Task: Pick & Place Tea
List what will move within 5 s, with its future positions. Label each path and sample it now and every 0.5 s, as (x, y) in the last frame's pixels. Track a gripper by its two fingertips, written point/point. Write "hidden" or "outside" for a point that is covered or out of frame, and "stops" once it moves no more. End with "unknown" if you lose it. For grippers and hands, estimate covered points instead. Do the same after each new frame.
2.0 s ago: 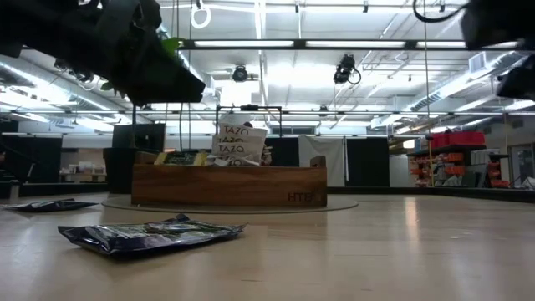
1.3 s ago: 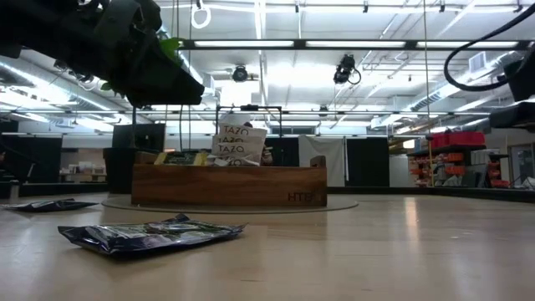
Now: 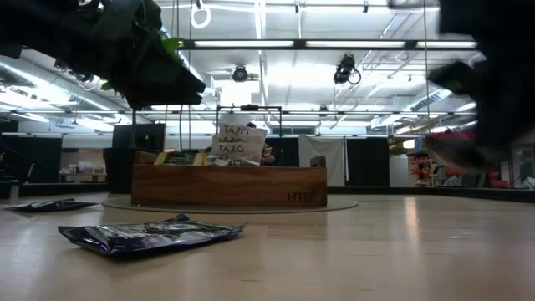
dark foil tea packet: (458, 152) (307, 50) (262, 38) (257, 37) (252, 36) (248, 31) (246, 20) (244, 11) (254, 21) (275, 57) (293, 102)
robot's left gripper: (201, 99)/(203, 88) (227, 32)/(226, 0) (248, 41)/(252, 12) (250, 42)/(254, 15) (252, 32)/(253, 26) (251, 28)/(251, 28) outside outside outside outside outside
robot's right gripper: (476, 163)/(475, 163) (319, 60)/(319, 60) (276, 39)/(276, 39) (264, 29)/(264, 29) (263, 31)/(263, 31) (278, 19)/(276, 7) outside/(275, 0) outside outside (289, 32)/(289, 32) (306, 95)/(306, 95)

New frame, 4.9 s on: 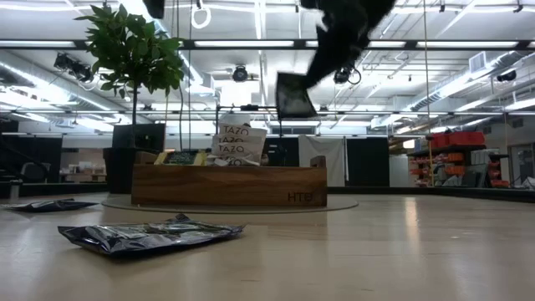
dark foil tea packet: (294, 96) (289, 124) (283, 150) (289, 162) (294, 166) stops
robot's left gripper: outside outside outside outside outside (99, 31)/(79, 13) outside outside outside outside outside
robot's right gripper: (303, 85)/(303, 85) (296, 113)/(296, 113) (291, 145)/(291, 145) (293, 152)/(295, 151) (292, 140)/(298, 138) (301, 64)/(303, 69) (306, 43)/(307, 52) (302, 51)/(305, 60) (301, 57)/(304, 65) stops

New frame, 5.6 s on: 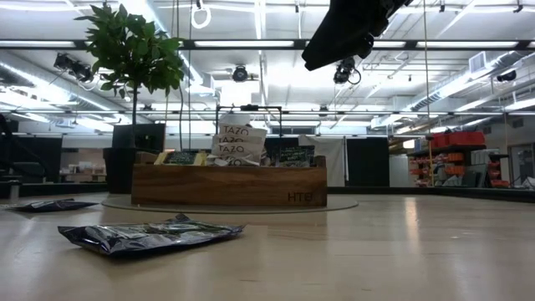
dark foil tea packet: hidden hidden hidden hidden hidden (84, 74) (102, 33) (133, 22) (166, 22) (186, 23) (186, 28)
robot's left gripper: outside outside outside outside outside (16, 103)/(16, 103) (104, 59)/(103, 59) (148, 28)/(147, 28) (172, 36)/(172, 36) stops
robot's right gripper: (304, 59)/(307, 68) (304, 59)/(307, 67) (304, 59)/(306, 67) (304, 58)/(306, 67) (302, 54)/(304, 64) (287, 29)/(290, 44) outside/(272, 19) outside (214, 7)/(222, 31) (184, 34)/(195, 56) (179, 20)/(190, 45)

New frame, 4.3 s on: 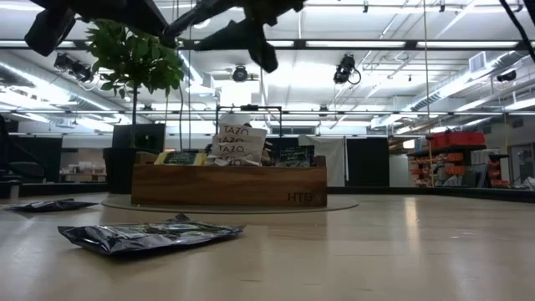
dark foil tea packet: (186, 22) (186, 26) (186, 30) (186, 34) (191, 35) (201, 39) (230, 57) (256, 40) (323, 8) hidden hidden
robot's left gripper: (172, 36)/(172, 36) (171, 38)/(171, 38) (173, 40)/(173, 40) (177, 42)/(176, 42) (178, 38)/(177, 39) (171, 13)/(166, 23) outside/(159, 4) outside outside outside outside
robot's right gripper: (187, 26)/(198, 48) (179, 19)/(189, 44) (179, 18)/(190, 44) (182, 25)/(188, 40) (181, 33)/(181, 34) (194, 39)/(194, 39) (219, 44)/(219, 44) (250, 29)/(250, 29) outside outside outside

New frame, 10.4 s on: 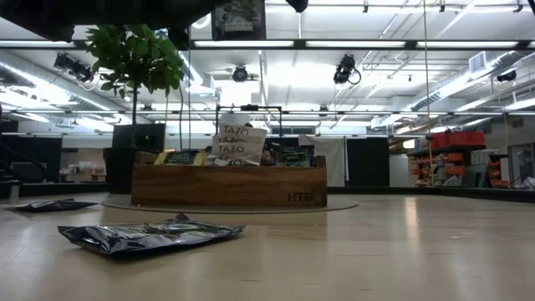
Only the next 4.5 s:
dark foil tea packet: (238, 14) (243, 17) (258, 32) (277, 68) (283, 113) (289, 140) (288, 140) (292, 144) (292, 148) (292, 165)
robot's left gripper: outside outside (230, 19)/(230, 14) (229, 25)/(227, 20) (221, 12)/(218, 5) stops
robot's right gripper: outside/(248, 0) outside (265, 15)/(265, 15) (290, 51)/(290, 51) (291, 100)/(291, 100) (294, 119)/(294, 119) (293, 117)/(293, 117) (298, 127)/(298, 127) stops

